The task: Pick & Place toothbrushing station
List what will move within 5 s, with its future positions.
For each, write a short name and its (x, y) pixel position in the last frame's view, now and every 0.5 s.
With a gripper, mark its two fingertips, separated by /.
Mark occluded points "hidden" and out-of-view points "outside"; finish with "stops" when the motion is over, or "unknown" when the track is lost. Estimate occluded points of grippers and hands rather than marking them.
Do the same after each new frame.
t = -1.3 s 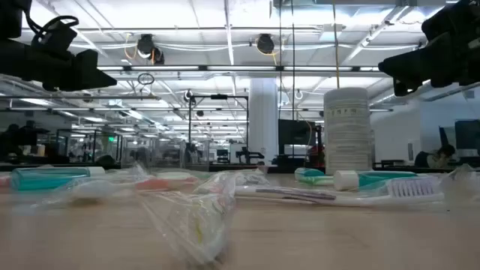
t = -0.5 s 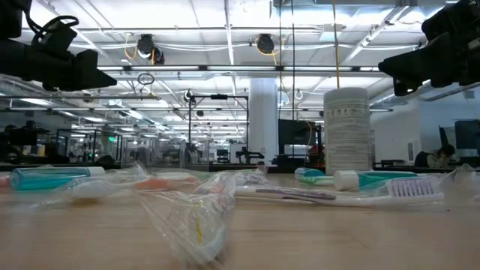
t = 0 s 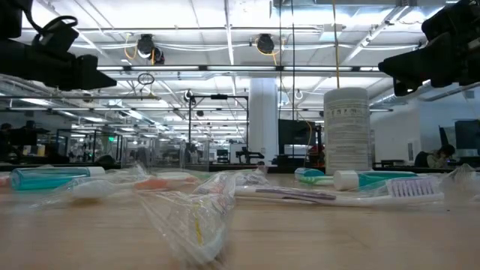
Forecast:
robot's left gripper: (110, 82)/(117, 82) (110, 82)/(117, 81) (112, 85)/(119, 79) (124, 78)/(127, 73) (133, 48)/(136, 43) (159, 53)/(164, 55) (141, 77)/(148, 80) (66, 117)/(80, 121) (37, 155)/(54, 159) (30, 155)/(49, 159) (7, 180)/(27, 184)
robot's right gripper: (388, 79)/(384, 81) (387, 74)/(383, 76) (387, 73)/(383, 75) (388, 77)/(384, 79) (378, 69)/(375, 71) stops

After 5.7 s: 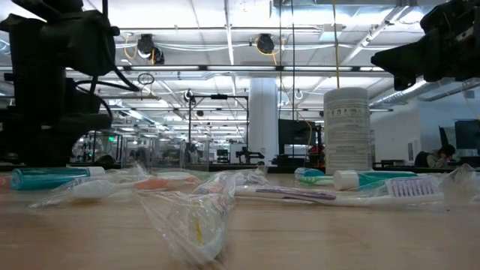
wrapped white and green toothbrush: hidden hidden hidden hidden (140, 78) (144, 102) (148, 133) (148, 140) stops
robot's left gripper: (36, 175)/(53, 178) (36, 175)/(49, 179) (53, 179)/(53, 180) (122, 137)/(123, 137) (150, 53)/(151, 53) (158, 98)/(158, 99) (157, 113)/(165, 115) (151, 92)/(162, 94) (144, 89)/(152, 85) (150, 84)/(157, 78) (155, 79)/(161, 71)
robot's right gripper: (378, 71)/(375, 73) (378, 68)/(375, 70) (378, 71)/(376, 74) (379, 75)/(376, 78) (378, 72)/(376, 75) (378, 72)/(376, 75) (379, 74)/(376, 77) (378, 76)/(376, 79) (378, 74)/(376, 77) (378, 74)/(375, 77) (373, 49)/(371, 53)

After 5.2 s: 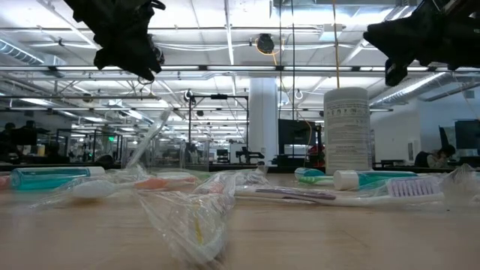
small blue mouthwash bottle: (57, 178) (57, 178) (57, 178) (57, 178) (57, 178) (56, 178) (69, 169) (151, 127) (177, 105) (175, 133) (172, 151)
robot's left gripper: (155, 79)/(162, 71) (169, 66)/(175, 58) (168, 62)/(174, 53) (123, 97)/(126, 84) (89, 166)/(95, 165) (96, 181)/(103, 183) (97, 183)/(100, 184) (177, 113)/(183, 113) (188, 84)/(194, 85) (184, 118)/(190, 120) (185, 122)/(193, 126)
robot's right gripper: (369, 45)/(367, 50) (317, 68)/(315, 72) (246, 122)/(247, 125) (241, 130)/(243, 134) stops

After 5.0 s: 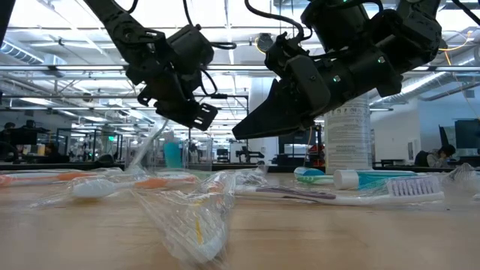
small blue mouthwash bottle: (172, 151) (170, 154) (170, 154) (170, 154) (170, 154) (170, 154) (170, 154) (169, 154) (169, 154) (165, 153) (161, 151)
robot's left gripper: (185, 122)/(193, 126) (195, 125)/(201, 127) (176, 124)/(181, 124) (170, 125)/(174, 126) (162, 134)/(171, 135) (163, 134)/(171, 134) (161, 138)/(169, 138) (159, 140)/(167, 140) (156, 142)/(163, 141) (162, 129)/(167, 128) (152, 113)/(155, 112)

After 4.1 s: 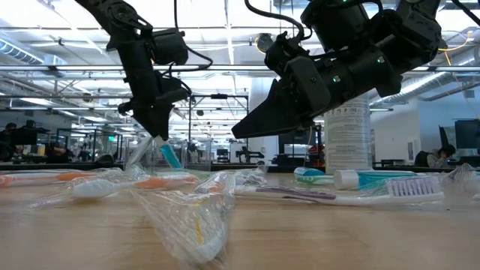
wrapped white and green toothbrush: (146, 143) (145, 142) (143, 141) (141, 140) (141, 141) (140, 141) (140, 141) (140, 141) (139, 141) (135, 141) (134, 141)
small blue mouthwash bottle: (169, 154) (165, 152) (160, 151) (156, 149) (160, 151) (164, 152) (167, 153) (167, 153) (162, 154) (155, 154) (154, 154)
clear plastic organizer: (167, 154) (165, 154) (164, 154) (162, 154) (162, 154) (162, 154) (162, 154) (162, 154) (158, 154) (152, 154) (151, 154)
robot's left gripper: (157, 141)/(163, 141) (159, 122)/(164, 121) (152, 115)/(154, 115) (151, 133)/(151, 133) (150, 133)/(151, 134) (159, 132)/(160, 133) (173, 129)/(174, 130) (179, 134)/(181, 135) (170, 135)/(171, 139) (161, 132)/(162, 137) (157, 132)/(158, 137)

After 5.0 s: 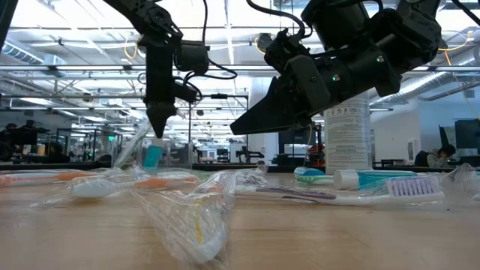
wrapped pale green toothbrush: (210, 176) (210, 176) (210, 176) (210, 176) (210, 176) (210, 176) (210, 176) (208, 176) (205, 142) (202, 99) (195, 112)
robot's left gripper: (157, 132)/(158, 137) (151, 130)/(152, 136) (145, 129)/(146, 135) (145, 110)/(147, 115) (167, 83)/(168, 78) (210, 91)/(208, 85) (229, 163)/(232, 165) (221, 178)/(222, 179) (230, 149)/(230, 149) (220, 67)/(220, 66) (195, 87)/(195, 87)
robot's right gripper: (239, 127)/(241, 130) (239, 127)/(241, 130) (239, 127)/(241, 130) (238, 128)/(240, 131) (244, 138)/(247, 142) (253, 147)/(255, 152) (255, 147)/(256, 150) stops

